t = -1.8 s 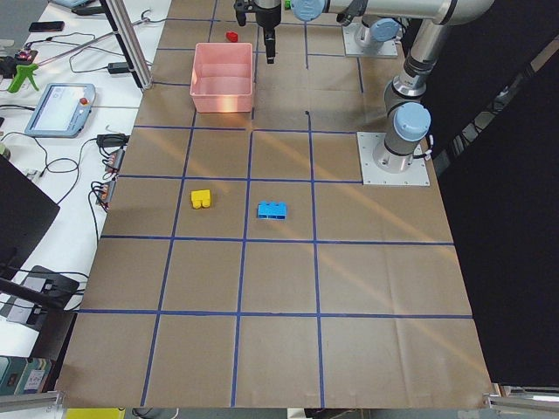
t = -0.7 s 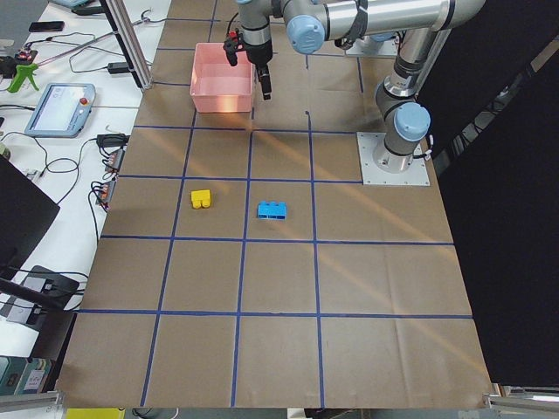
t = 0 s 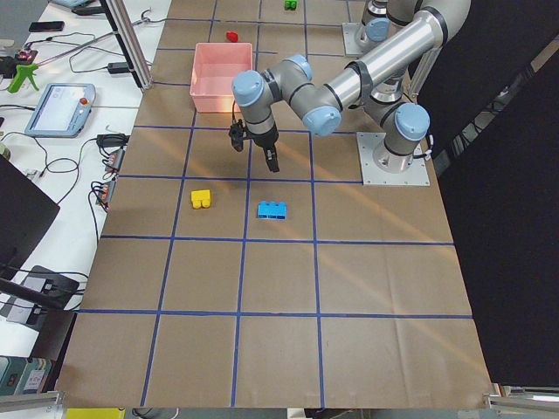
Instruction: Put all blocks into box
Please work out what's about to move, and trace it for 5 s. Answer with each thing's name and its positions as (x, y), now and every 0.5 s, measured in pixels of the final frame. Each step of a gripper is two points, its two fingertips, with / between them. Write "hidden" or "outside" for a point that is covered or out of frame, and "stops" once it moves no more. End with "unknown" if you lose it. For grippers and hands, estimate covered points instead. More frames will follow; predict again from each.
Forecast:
blue block: (272, 210) (272, 210) (272, 210) (272, 210) (272, 210) (257, 190) (235, 159) (223, 126) (223, 113) (223, 100) (223, 95)
robot's left gripper: (276, 169)/(273, 151) (273, 208)/(274, 187) (270, 216)/(273, 194) (269, 221)/(272, 200) (270, 219)/(272, 204) (265, 215)/(266, 200) (235, 173)/(236, 158) (217, 122)/(221, 109) (212, 89)/(216, 79) (222, 91)/(227, 80) (216, 92)/(222, 76)
robot's right gripper: outside outside outside outside outside outside (289, 9)/(288, 1) (291, 11)/(290, 2) (292, 10)/(291, 1) stops

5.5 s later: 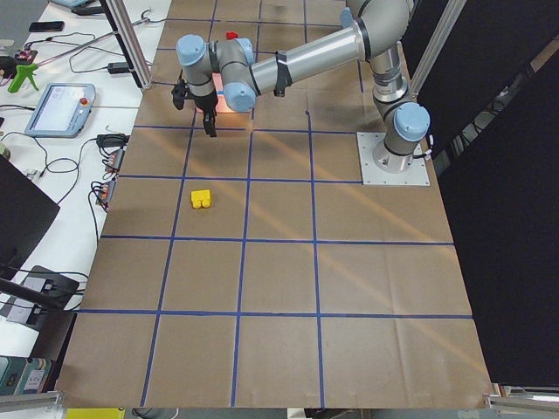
yellow block: (201, 199) (201, 199) (201, 199) (201, 199) (201, 199) (201, 199) (203, 139) (209, 95) (225, 80) (231, 82) (232, 86)
robot's left gripper: (214, 136)/(215, 117) (212, 192)/(210, 171) (206, 211)/(204, 190) (203, 212)/(202, 191) (205, 210)/(204, 196) (204, 206)/(203, 193) (199, 154)/(201, 142) (208, 93)/(214, 84) (224, 80)/(231, 72) (222, 80)/(232, 67) (228, 75)/(237, 61)
robot's right gripper: outside outside (246, 0)/outside (237, 39)/(240, 31) (239, 62)/(242, 53) (228, 54)/(232, 42) (217, 31)/(220, 21) (221, 21)/(223, 11) (226, 25)/(229, 16) (229, 32)/(234, 23) (234, 43)/(241, 34)

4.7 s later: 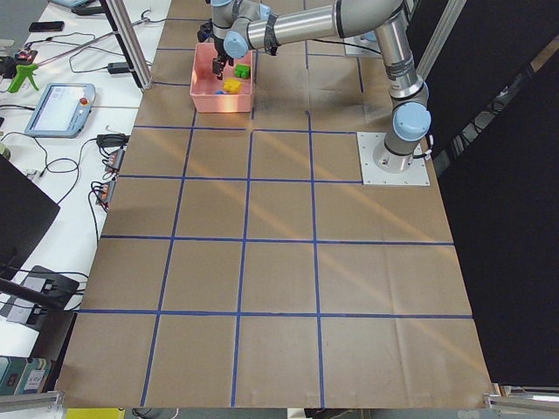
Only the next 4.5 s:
red block: hidden hidden (231, 37) (229, 36) (225, 36) (221, 36) (213, 53) (208, 65) stops
robot's left gripper: (221, 80)/(231, 67) (232, 70)/(242, 55) (249, 64)/(257, 49) (261, 62)/(266, 46) stops
robot's right gripper: (231, 36)/(237, 27) (234, 44)/(241, 35) (234, 42)/(238, 38) (228, 33)/(231, 29) (225, 24)/(226, 20) (226, 47)/(226, 43) (222, 64)/(223, 57) (226, 45)/(227, 34) (246, 6)/outside outside

